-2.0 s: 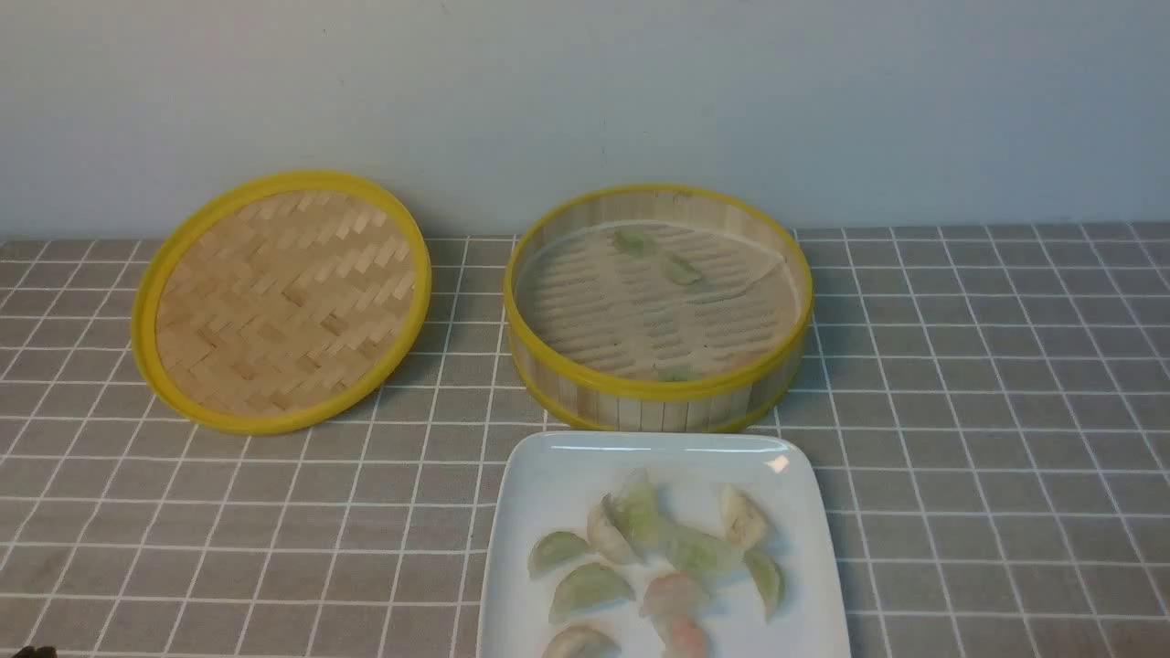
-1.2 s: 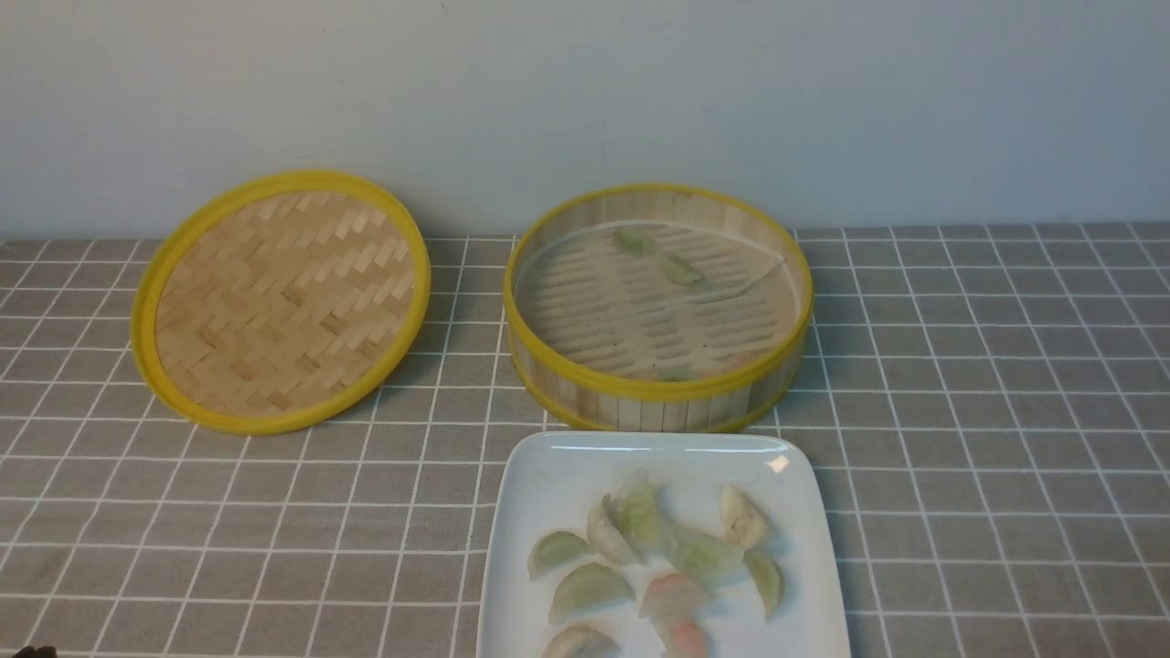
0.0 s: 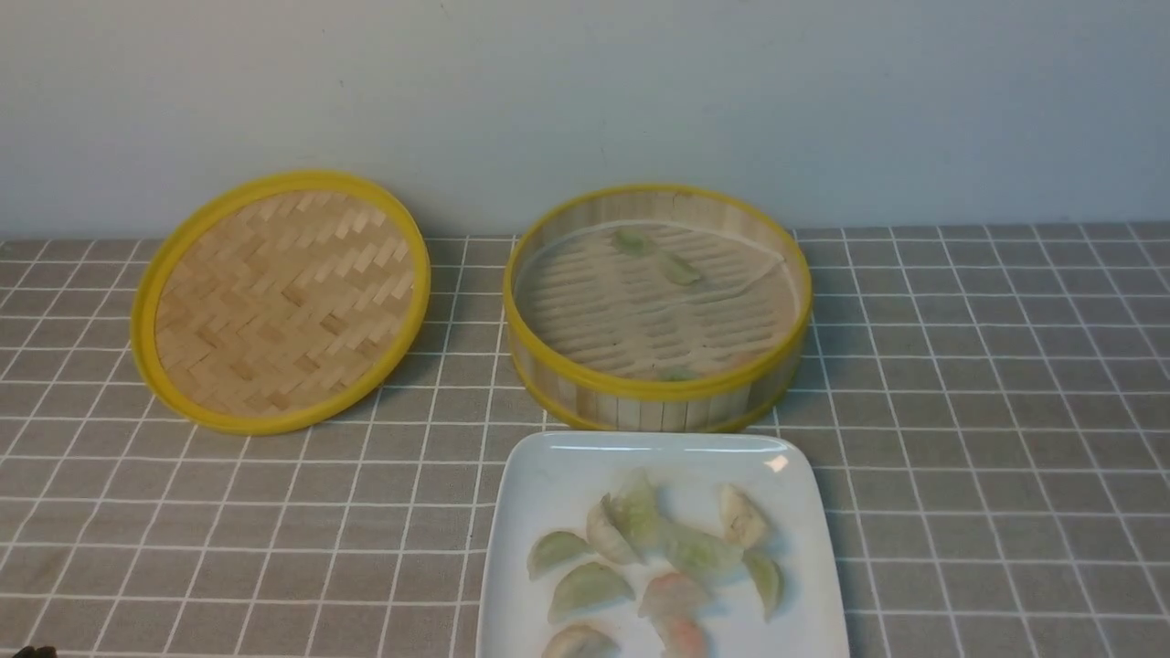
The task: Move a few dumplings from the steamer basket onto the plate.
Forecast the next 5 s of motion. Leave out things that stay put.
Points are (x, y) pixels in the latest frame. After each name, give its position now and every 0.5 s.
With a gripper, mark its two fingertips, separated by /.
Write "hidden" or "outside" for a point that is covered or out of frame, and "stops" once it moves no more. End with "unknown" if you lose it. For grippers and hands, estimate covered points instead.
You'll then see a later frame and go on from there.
robot's right gripper: outside (942, 197)/(943, 197) (670, 304)/(672, 303) (649, 351)/(703, 334) (628, 382)/(689, 369) (656, 345)/(657, 345) (671, 309)/(675, 308) (634, 380)/(697, 366) (651, 391)/(685, 383) (676, 336)/(676, 336) (670, 354)/(683, 351)

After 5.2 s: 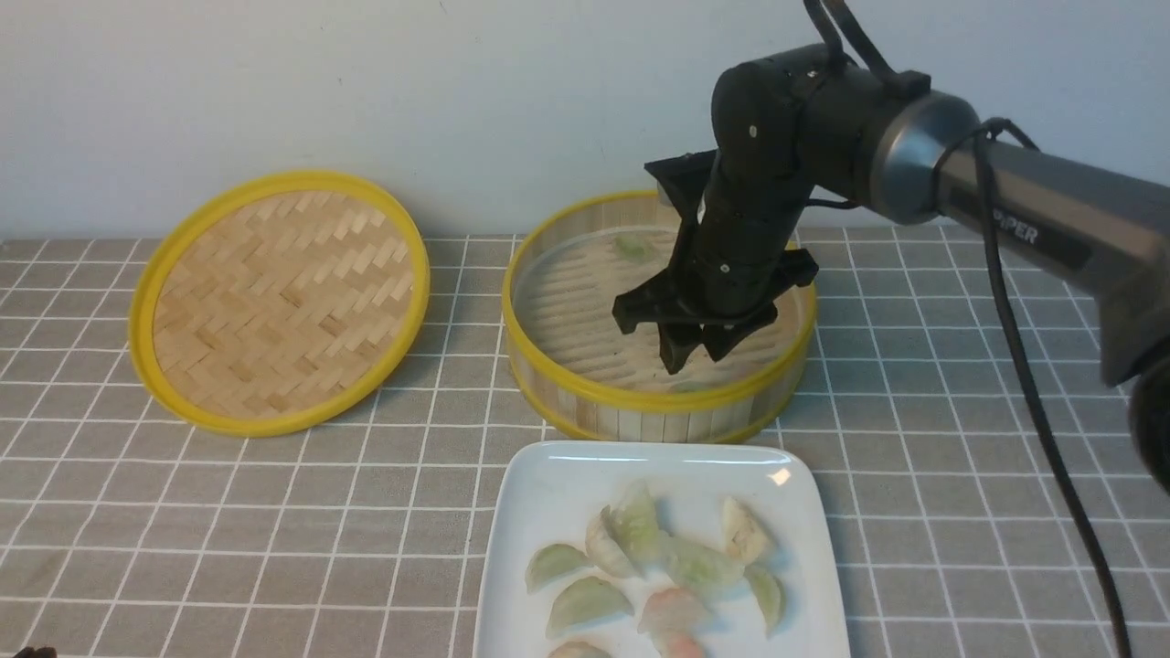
green dumpling: (684, 387) (686, 386) (686, 384) (684, 382) (681, 375) (679, 352) (677, 328) (671, 416) (664, 532) (685, 530) (693, 527)
robot's right gripper: (672, 358)/(709, 349) (663, 391)/(711, 381) (666, 392)/(700, 386) (682, 328)/(686, 327) (661, 325)/(683, 319) (653, 395)/(711, 378) (665, 351)/(688, 344) (669, 391)/(696, 383) (651, 475)/(703, 455) (692, 245)/(754, 223) (658, 275)/(705, 254)

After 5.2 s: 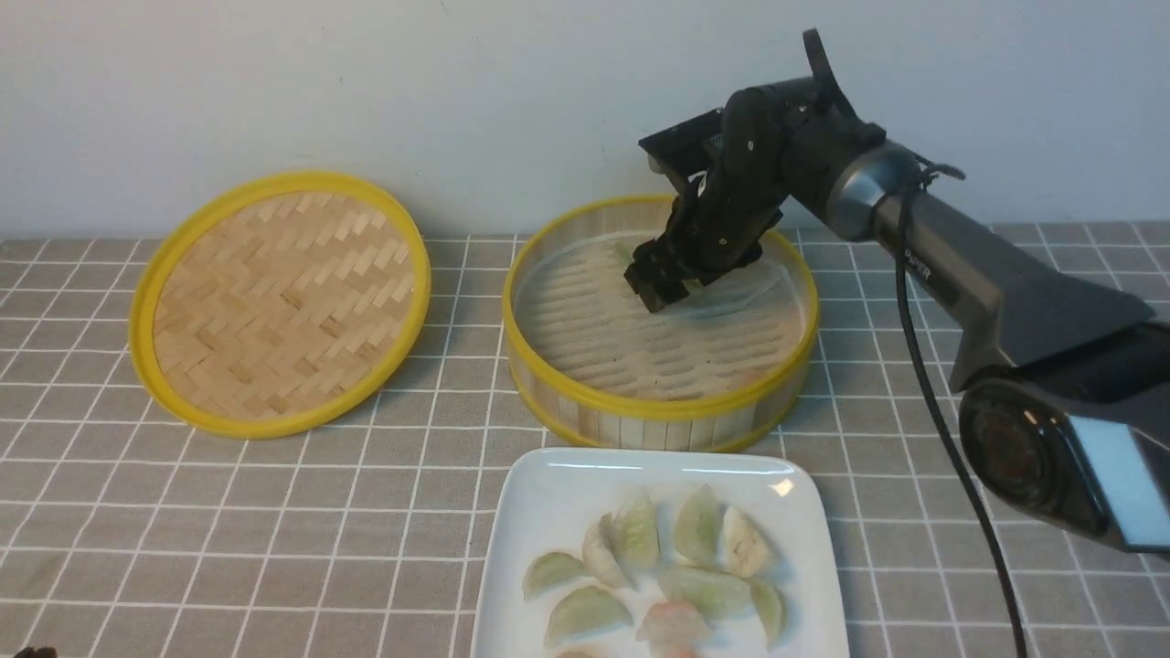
green dumpling: (686, 281) (702, 369) (718, 457) (735, 545) (731, 567) (728, 589) (724, 610) stops
robot's left gripper: outside outside outside outside (38, 651)/(38, 651) outside (80, 332)/(80, 332) (223, 399)/(223, 399) (227, 429)/(227, 429) (235, 367)/(235, 367) (481, 172)/(481, 172)
robot's right gripper: (651, 295)/(697, 274) (659, 226)/(681, 219) (690, 403)/(715, 393) (707, 527)/(733, 516) (707, 533)/(733, 520) (694, 550)/(748, 524) (693, 213)/(742, 187) (638, 238)/(664, 226) (632, 237)/(666, 219) (657, 215)/(685, 203) (788, 195)/(788, 195)

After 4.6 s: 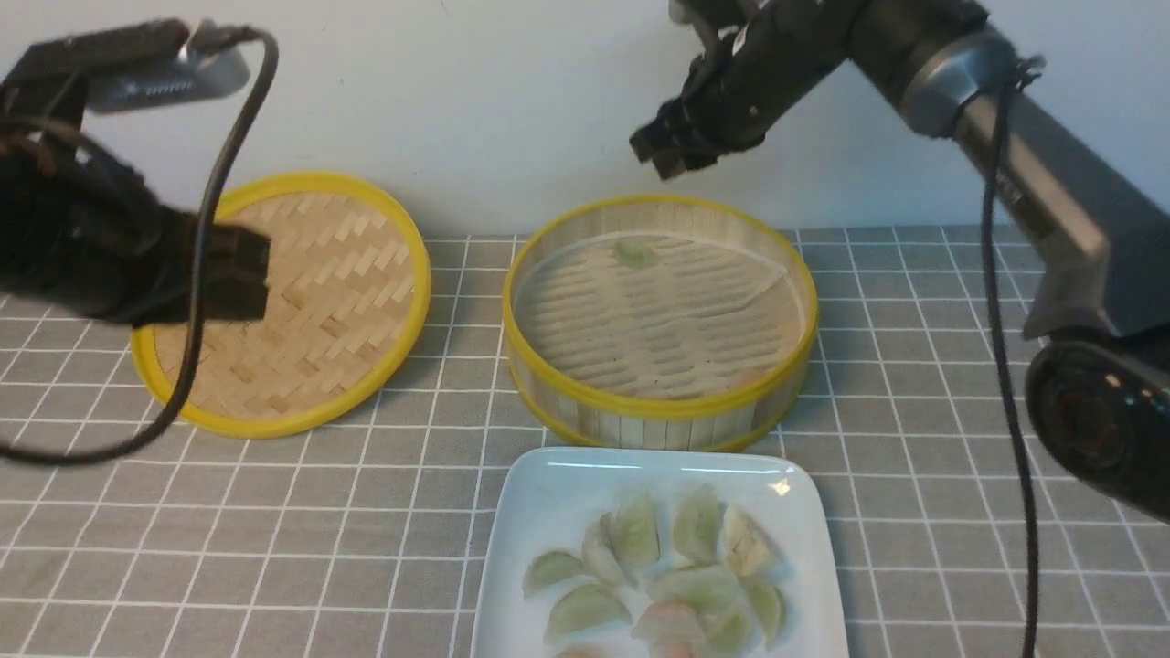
robot's left gripper: (265, 294)/(265, 294) (526, 154)/(526, 154) (616, 193)/(616, 193) (625, 233)/(631, 236) (619, 213)/(646, 240) (626, 235)/(654, 262) (622, 260)/(624, 262) (600, 186)/(600, 186) (613, 223)/(624, 258) (638, 214)/(650, 254) (641, 237)/(651, 268)
robot's right gripper: (670, 156)/(689, 150) (809, 243)/(809, 243) (862, 316)/(862, 315) (876, 323)/(876, 323) (896, 323)/(896, 323) (897, 322)/(897, 322) (897, 322)/(897, 322) (892, 323)/(892, 323) (881, 324)/(881, 324) stops

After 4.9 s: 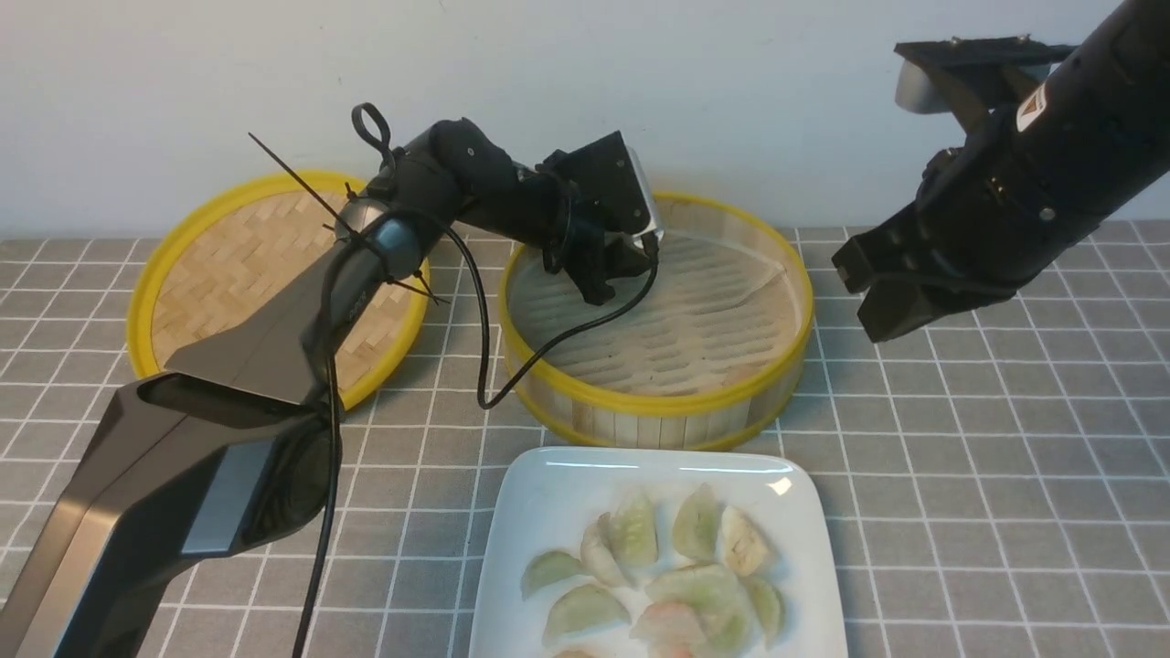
green dumpling: hidden hidden (634, 252) hidden hidden hidden hidden hidden hidden hidden (659, 243)
robot's left gripper: (639, 231)/(651, 269) (634, 288)/(634, 288) (643, 219)/(644, 224) (633, 227)/(645, 266) (638, 250)/(648, 279) (624, 275)/(624, 275) (624, 262)/(628, 276) (635, 230)/(647, 274) (642, 257)/(652, 287) (642, 274)/(646, 294) (612, 222)/(614, 225)
robot's right gripper: (878, 324)/(878, 324) (875, 324)/(875, 324) (875, 324)/(875, 324) (868, 325)/(868, 325) (866, 325)/(866, 325) (854, 325)/(854, 325) stops

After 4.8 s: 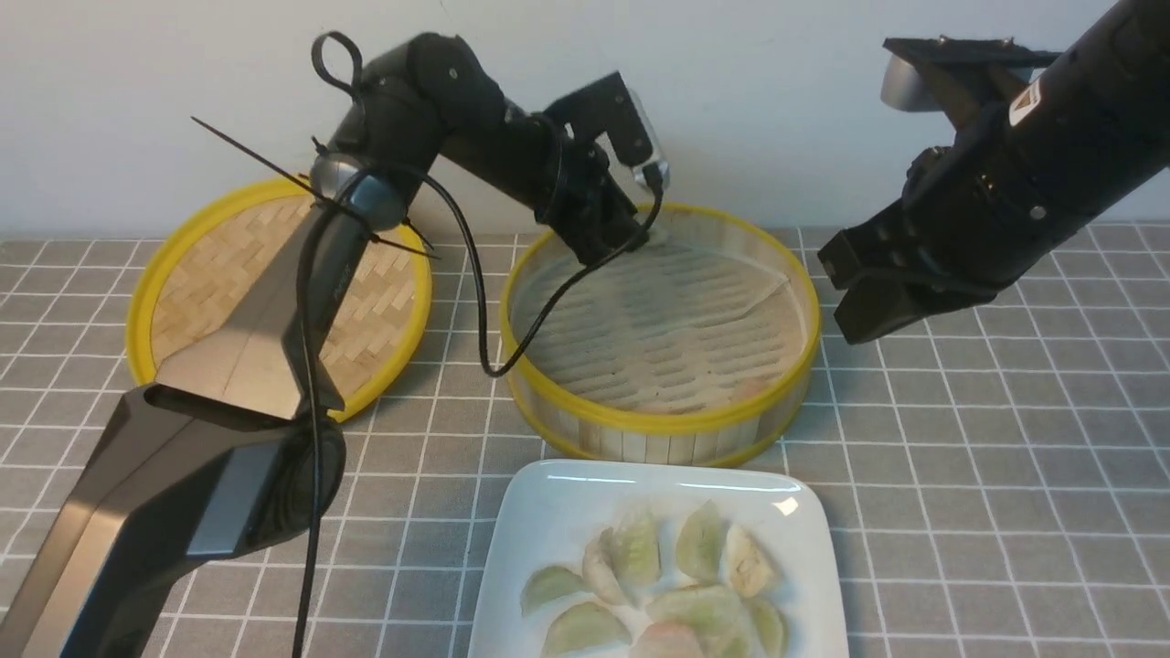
green dumpling: (653, 238) (666, 249) (673, 254) (673, 254) (674, 254) (676, 254) (682, 269) (714, 377) (745, 485) (739, 566) (726, 614)
robot's left gripper: (635, 223)/(642, 243) (611, 172)/(611, 172) (618, 246)/(619, 247) (558, 174)/(559, 174) (419, 161)/(421, 162) (351, 127)/(353, 128) (359, 128)/(362, 129) (344, 110)/(347, 111) (359, 41)/(362, 41) (361, 40)/(364, 41) outside
robot's right gripper: (853, 325)/(853, 325) (853, 325)/(853, 325) (846, 325)/(846, 325) (810, 197)/(810, 197) (709, 229)/(719, 228) (668, 239)/(703, 234) (675, 249)/(689, 246) (720, 121)/(737, 121) (765, 494)/(785, 484) (696, 598)/(741, 585) (832, 348)/(841, 344)

